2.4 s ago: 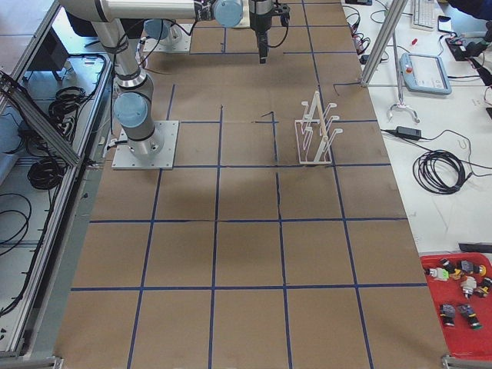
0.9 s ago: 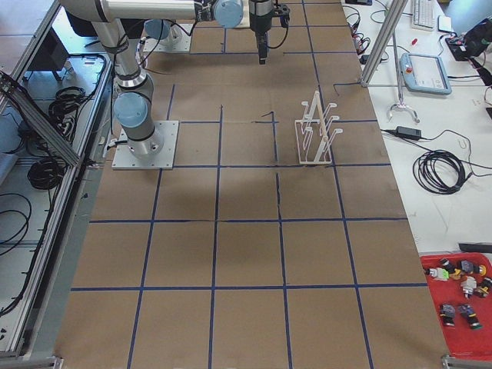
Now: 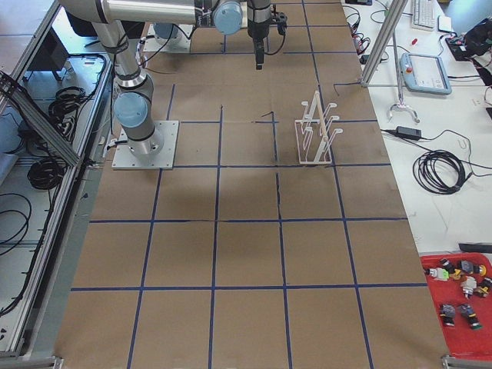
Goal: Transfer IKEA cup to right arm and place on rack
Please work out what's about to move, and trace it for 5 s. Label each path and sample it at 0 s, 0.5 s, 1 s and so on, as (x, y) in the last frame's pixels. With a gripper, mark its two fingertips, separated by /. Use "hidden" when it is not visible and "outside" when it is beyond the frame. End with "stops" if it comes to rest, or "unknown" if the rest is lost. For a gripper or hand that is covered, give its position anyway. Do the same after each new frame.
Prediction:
robot's left gripper: outside outside outside outside/(263, 8) (260, 10)/(260, 18) (259, 12)/(259, 20) (259, 15)/(259, 20) (262, 13)/(262, 13) outside outside outside
robot's right gripper: (257, 54)/(259, 69) (257, 54)/(259, 69) (258, 55)/(259, 69) (258, 54)/(260, 68) (258, 54)/(260, 68) (258, 54)/(260, 68) (258, 54)/(260, 68) (262, 52)/(263, 67) (272, 49)/(268, 65) (279, 43)/(272, 62) (283, 36)/(275, 57)

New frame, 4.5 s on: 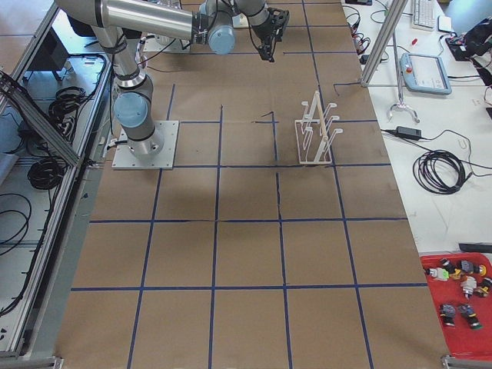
white cup: hidden hidden hidden hidden (295, 13) (287, 16) (281, 19) stops
robot's left gripper: outside outside outside outside (287, 14)/(286, 14) (275, 20)/(275, 20) stops
robot's right gripper: (280, 43)/(273, 61) (283, 36)/(274, 57) (279, 28)/(270, 49) (274, 24)/(263, 44) (272, 26)/(261, 44) (269, 24)/(257, 42) (273, 22)/(261, 40) (283, 18)/(271, 36) (290, 18)/(277, 35) stops

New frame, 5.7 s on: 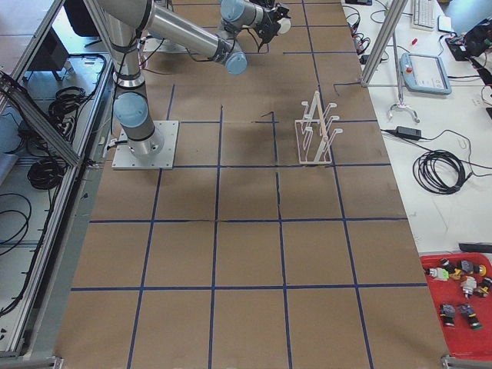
white cup: (281, 21) (281, 21) (281, 21) (281, 21) (281, 21) (281, 21) (281, 21) (290, 24) (300, 29) (312, 39) (324, 56)
robot's left gripper: (273, 20)/(273, 20) (273, 20)/(273, 20) (274, 20)/(273, 20) (274, 20)/(273, 20) (274, 20)/(273, 20) (275, 18)/(273, 19) (279, 15)/(268, 17) (285, 6)/(270, 9) outside/(278, 4) (298, 1)/(290, 8) outside/(298, 8)
robot's right gripper: (290, 19)/(278, 34) (290, 20)/(279, 33) (291, 19)/(280, 33) (291, 19)/(280, 32) (291, 19)/(281, 31) (291, 19)/(281, 31) (291, 19)/(281, 31) (294, 20)/(285, 32) (309, 23)/(300, 37) (320, 31)/(315, 48) (330, 50)/(329, 65)

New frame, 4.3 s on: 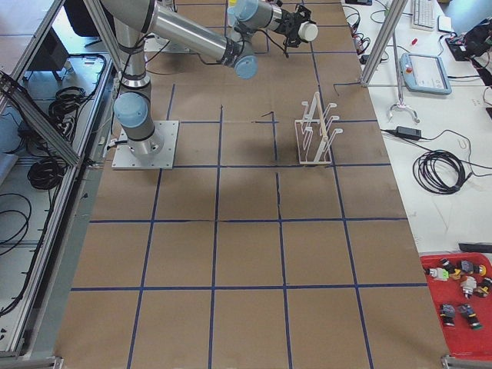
white cup: (306, 32) (318, 47) (331, 66) (342, 79) (339, 87) (336, 95) (334, 102) (333, 108) (332, 112) stops
robot's left gripper: (294, 1)/(284, 7) (302, 2)/(297, 9) outside/(290, 3) outside outside outside outside outside (236, 7)/(235, 16) (237, 13)/(236, 22) (236, 14)/(236, 21)
robot's right gripper: (315, 26)/(308, 42) (325, 40)/(323, 57) (336, 57)/(338, 71) (349, 72)/(353, 84) (345, 83)/(349, 95) (341, 88)/(344, 100) (339, 90)/(342, 103) (338, 86)/(343, 103) (339, 70)/(344, 87) (330, 44)/(334, 62) (307, 28)/(307, 50)

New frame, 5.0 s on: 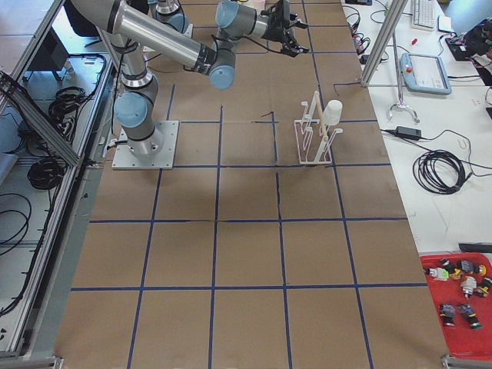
light blue cup: hidden hidden hidden hidden hidden hidden hidden hidden (294, 3) (292, 8) (290, 14)
robot's left gripper: (237, 14)/(236, 21) (235, 19)/(235, 20) (238, 11)/(238, 12) outside outside outside outside outside outside (286, 11)/(285, 11) (285, 15)/(285, 15)
robot's right gripper: (308, 29)/(309, 51) (294, 21)/(290, 47) (290, 18)/(283, 43) (289, 20)/(278, 41) (289, 25)/(277, 45) (289, 26)/(277, 46) (289, 26)/(277, 45) (287, 27)/(275, 46) (281, 21)/(269, 40) (276, 15)/(264, 33) (278, 18)/(264, 34)

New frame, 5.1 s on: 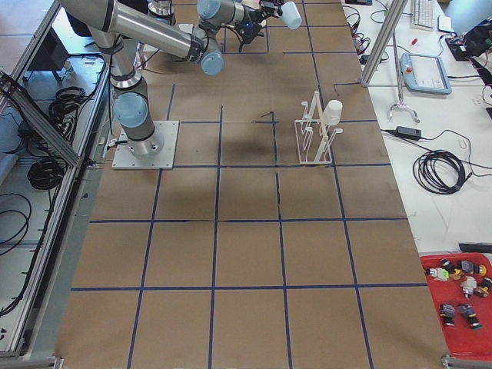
robot's right gripper: (278, 18)/(265, 35) (283, 16)/(269, 32) (286, 16)/(273, 33) (290, 15)/(277, 32) (292, 17)/(279, 34) (296, 17)/(283, 34) (296, 16)/(283, 33) (295, 16)/(283, 33) (295, 18)/(284, 32) stops

